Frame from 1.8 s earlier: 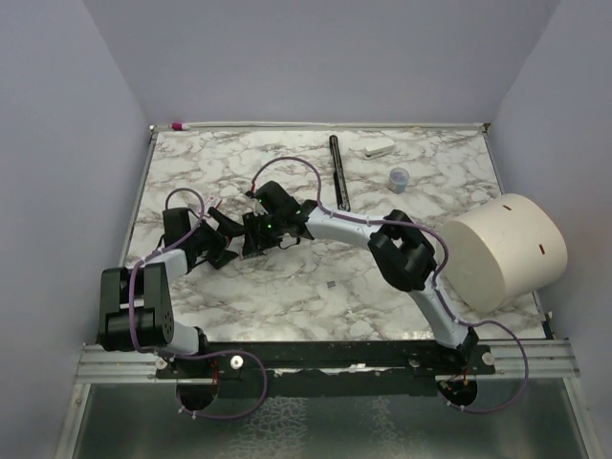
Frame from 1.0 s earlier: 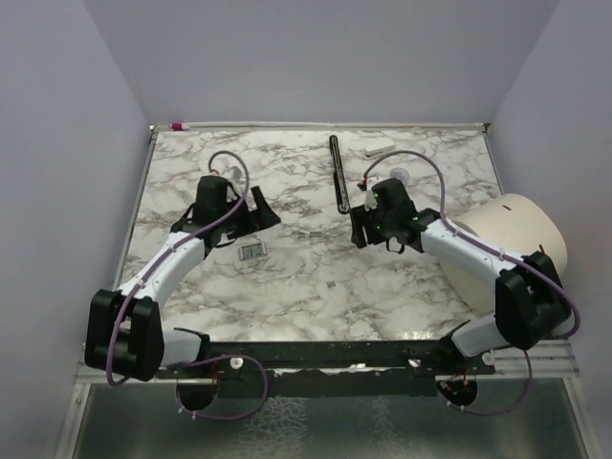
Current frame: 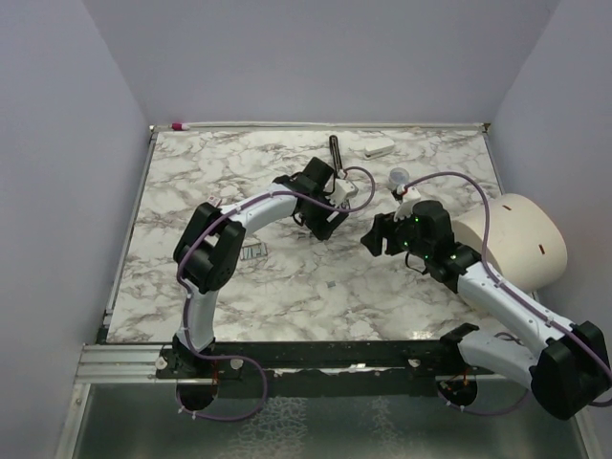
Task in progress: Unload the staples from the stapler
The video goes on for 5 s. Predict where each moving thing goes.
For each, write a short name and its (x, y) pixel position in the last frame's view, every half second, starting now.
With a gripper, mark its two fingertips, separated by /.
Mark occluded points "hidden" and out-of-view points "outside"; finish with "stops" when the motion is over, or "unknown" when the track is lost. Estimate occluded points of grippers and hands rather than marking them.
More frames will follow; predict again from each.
robot's left gripper: (314, 220)/(328, 238) (312, 228)/(325, 243) (314, 235)/(322, 244) (316, 243)/(324, 250) (298, 238)/(312, 243) (259, 212)/(277, 214) (250, 209)/(270, 213) stops
robot's right gripper: (363, 238)/(381, 232) (363, 238)/(381, 232) (362, 239)/(380, 232) (360, 241)/(378, 235) (355, 247)/(374, 242) (315, 246)/(336, 244) (315, 247)/(336, 245) (316, 245)/(331, 243) (320, 244)/(330, 243) stops

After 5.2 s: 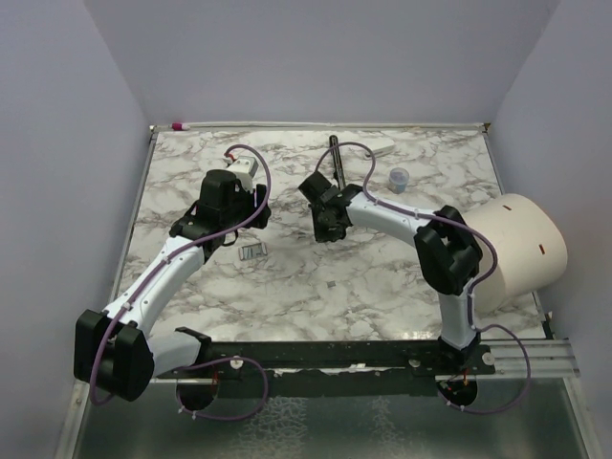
small silver staple strip: hidden hidden (288, 180) (285, 179) (283, 178) (282, 178) (281, 178) (279, 185) (277, 193) hidden hidden
robot's left gripper: (250, 208)/(270, 211) (255, 194)/(275, 193) (270, 165)/(278, 160) (278, 170)/(279, 168) (282, 174)/(279, 174) (282, 173)/(278, 173) (283, 174)/(280, 174) (282, 174)/(281, 174) (284, 179)/(284, 179) (257, 222)/(260, 221) (247, 239)/(252, 239)
robot's right gripper: (320, 240)/(324, 239) (302, 217)/(306, 217) (289, 191)/(292, 191) (284, 187)/(286, 187) (283, 187)/(284, 187) (281, 188)/(282, 188) (280, 188)/(282, 188) (280, 188)/(281, 187) (292, 205)/(302, 201) (338, 218)/(360, 210) (341, 218)/(365, 208)

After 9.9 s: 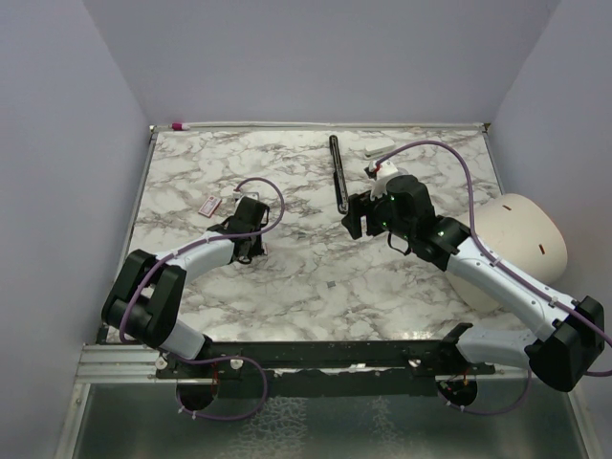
robot's right gripper: (344, 219)/(368, 209) (344, 219)/(368, 209) (340, 224)/(363, 214) (317, 241)/(335, 233) stops

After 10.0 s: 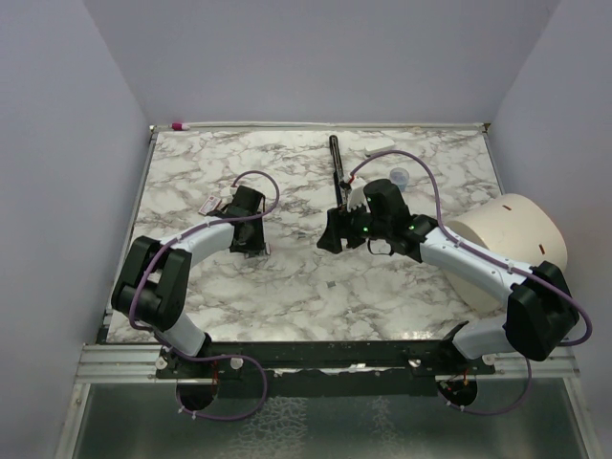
robot's left gripper: (245, 249)/(259, 248) (241, 248)/(261, 246) (221, 236)/(248, 228) (218, 253)/(238, 234) (222, 256)/(240, 237) (223, 256)/(240, 236) (222, 255)/(240, 236) (221, 255)/(240, 236) (221, 255)/(240, 236) (224, 257)/(245, 240) (233, 258)/(256, 249)
robot's right gripper: (318, 243)/(336, 235) (318, 244)/(336, 235) (295, 241)/(308, 231) (247, 244)/(252, 233) (251, 256)/(254, 248) (251, 254)/(255, 245) (252, 255)/(256, 247) (250, 257)/(254, 249) (248, 255)/(253, 247) (268, 236)/(275, 227) (300, 236)/(309, 227)

